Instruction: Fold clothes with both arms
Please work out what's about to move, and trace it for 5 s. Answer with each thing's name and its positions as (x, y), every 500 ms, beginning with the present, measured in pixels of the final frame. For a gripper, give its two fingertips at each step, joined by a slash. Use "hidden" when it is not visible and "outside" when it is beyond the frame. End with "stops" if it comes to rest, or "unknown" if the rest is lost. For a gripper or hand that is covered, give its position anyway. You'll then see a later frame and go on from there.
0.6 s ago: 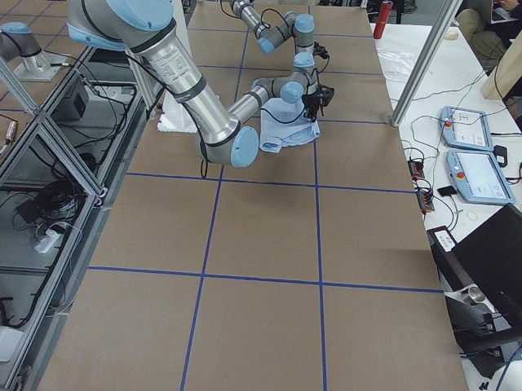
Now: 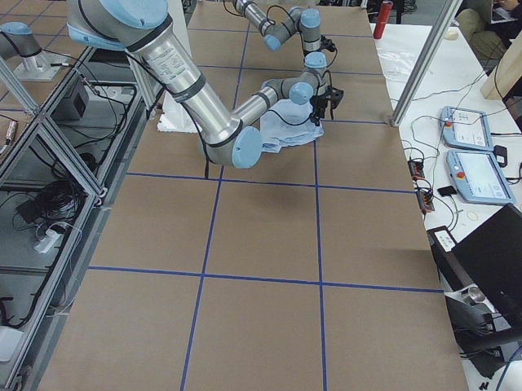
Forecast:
robot's left gripper: (310, 82)/(315, 86) (314, 68)/(322, 76) (316, 39)/(320, 48) (318, 5)/(316, 15) outside/(304, 1) outside/(300, 1) outside/(292, 3) outside/(288, 2) outside stops
robot's right gripper: (320, 120)/(317, 125) (332, 119)/(326, 133) (345, 146)/(344, 163) (344, 184)/(349, 206) (314, 224)/(320, 250) (297, 238)/(302, 265) (293, 237)/(296, 265) (293, 230)/(292, 258) (289, 230)/(288, 258) (284, 231)/(282, 259) (282, 234)/(279, 263)

